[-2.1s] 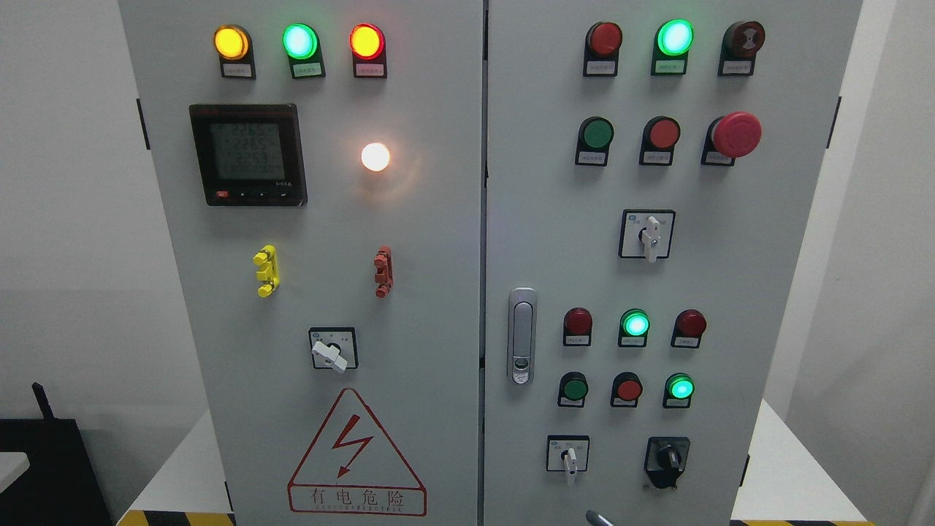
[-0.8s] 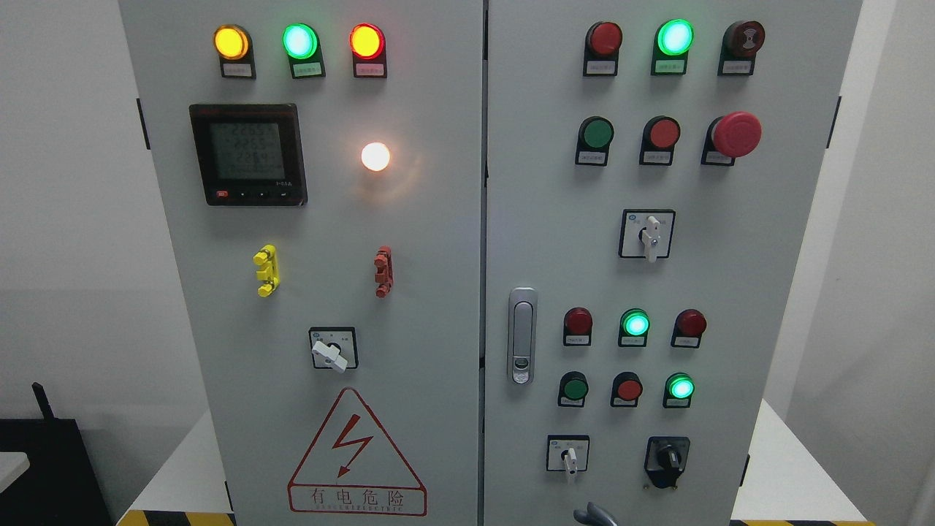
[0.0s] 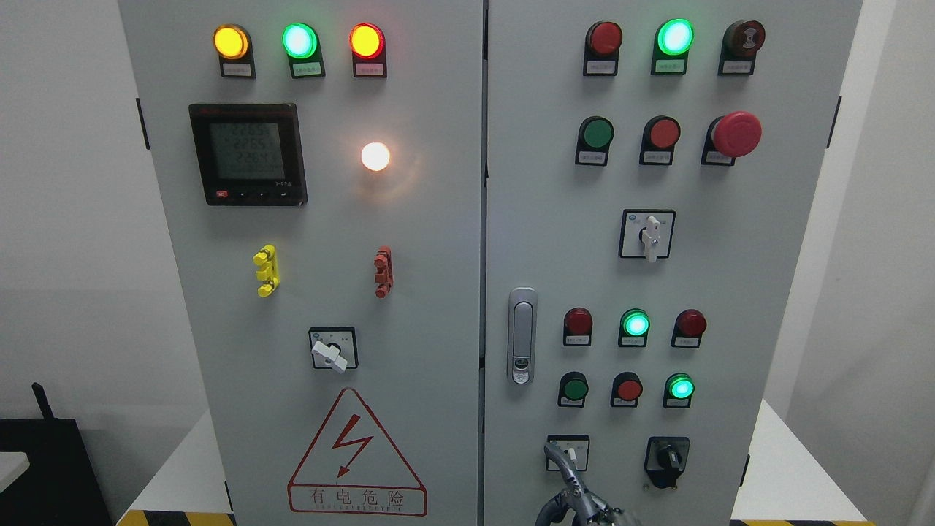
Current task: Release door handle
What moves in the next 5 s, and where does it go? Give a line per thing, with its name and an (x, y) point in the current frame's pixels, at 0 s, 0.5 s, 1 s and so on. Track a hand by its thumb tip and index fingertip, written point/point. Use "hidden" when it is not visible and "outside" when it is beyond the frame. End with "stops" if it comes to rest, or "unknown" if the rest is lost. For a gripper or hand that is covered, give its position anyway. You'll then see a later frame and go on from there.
gray robot hand: (520, 525)/(549, 446) (500, 488)/(535, 403) (494, 470)/(524, 386) (495, 467)/(521, 380) (500, 459)/(524, 376) stops

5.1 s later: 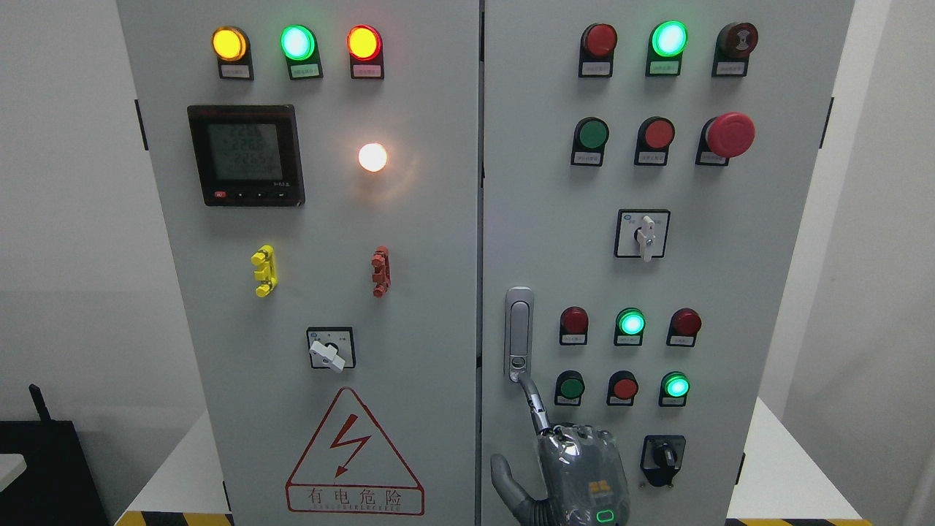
gray robot hand: (497, 457)/(520, 374) (496, 458)/(520, 375) (496, 460)/(520, 376) (497, 461)/(520, 376) (498, 454)/(522, 374) (496, 452)/(520, 377) (495, 451)/(519, 391) (495, 449)/(520, 410) (494, 448)/(523, 430) (497, 445)/(531, 442) (497, 435)/(536, 443)

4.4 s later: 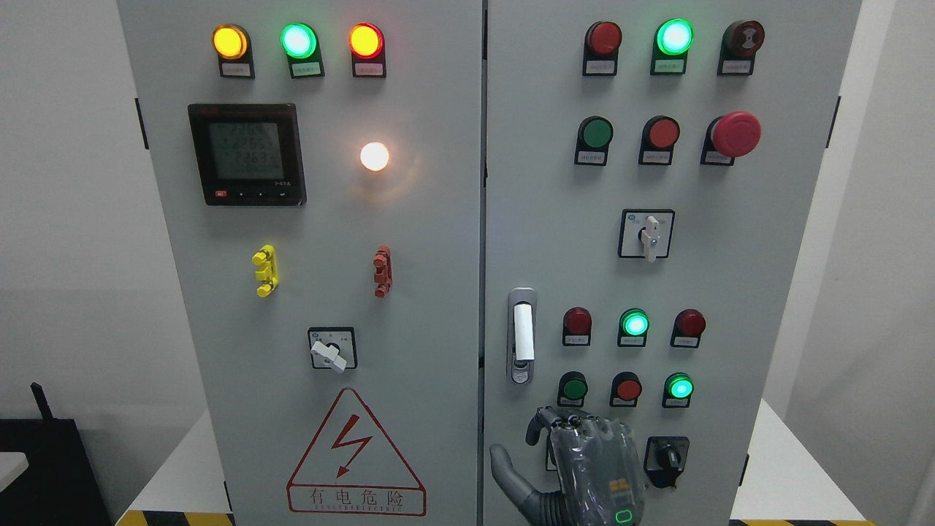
gray robot hand: (497, 447)/(530, 441) (497, 437)/(535, 443) (498, 428)/(540, 445) (503, 414)/(546, 437) (509, 397)/(551, 422) (512, 379)/(553, 406) (515, 369)/(554, 398) (509, 368)/(550, 395) (506, 365)/(548, 392) stops

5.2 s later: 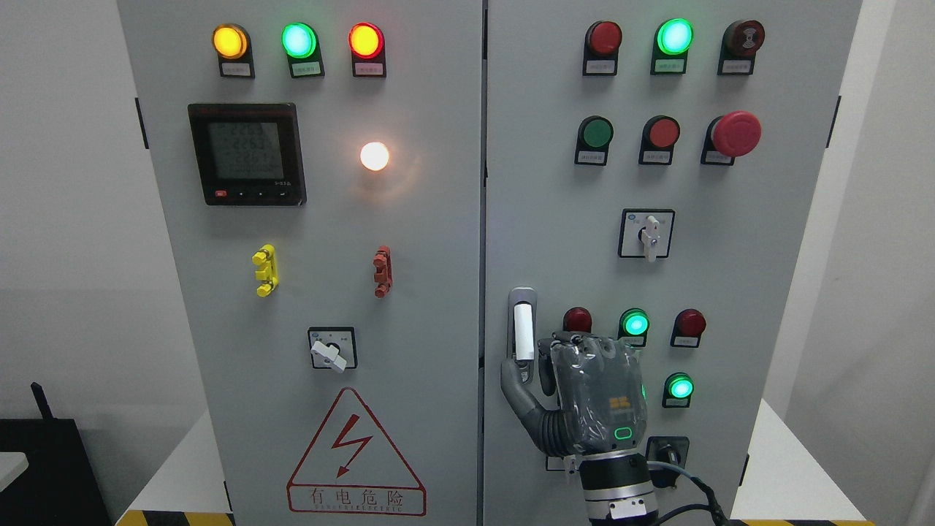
silver door handle: (523, 330) (524, 330) (525, 330) (528, 330) (529, 330) (531, 330) (534, 328) (538, 326) stops
gray robot hand: (508, 359)/(548, 390) (511, 358)/(552, 390) (514, 356)/(556, 390) (517, 354)/(558, 389) (519, 353)/(560, 389) (521, 352)/(562, 388) (528, 350)/(567, 387) (537, 347)/(572, 386) (541, 346)/(574, 385) (546, 344)/(578, 383) (550, 342)/(583, 380)

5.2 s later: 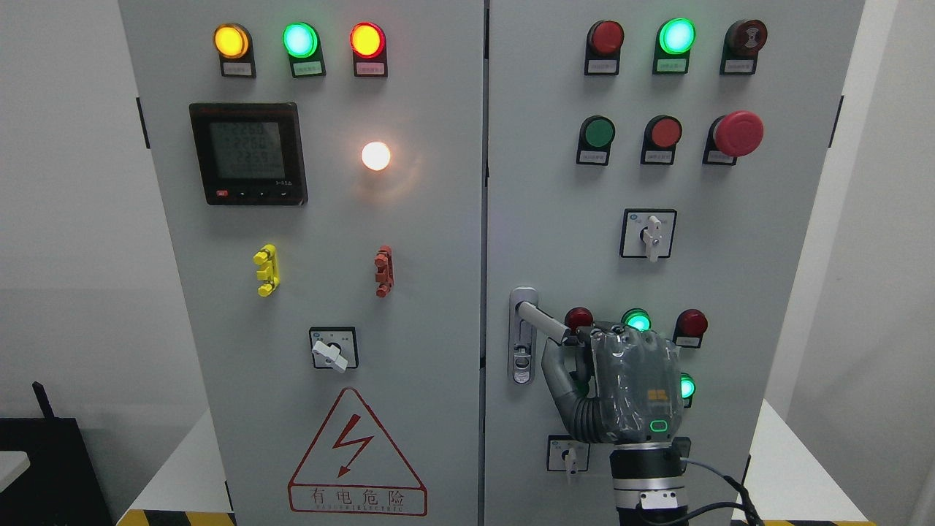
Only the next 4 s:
gray robot hand: (552, 340)/(584, 380) (555, 339)/(586, 378) (556, 340)/(587, 379) (556, 340)/(587, 380) (559, 366)/(584, 400) (576, 391)/(591, 397) (593, 399)/(611, 355) (610, 404)/(649, 331) (628, 411)/(668, 338)

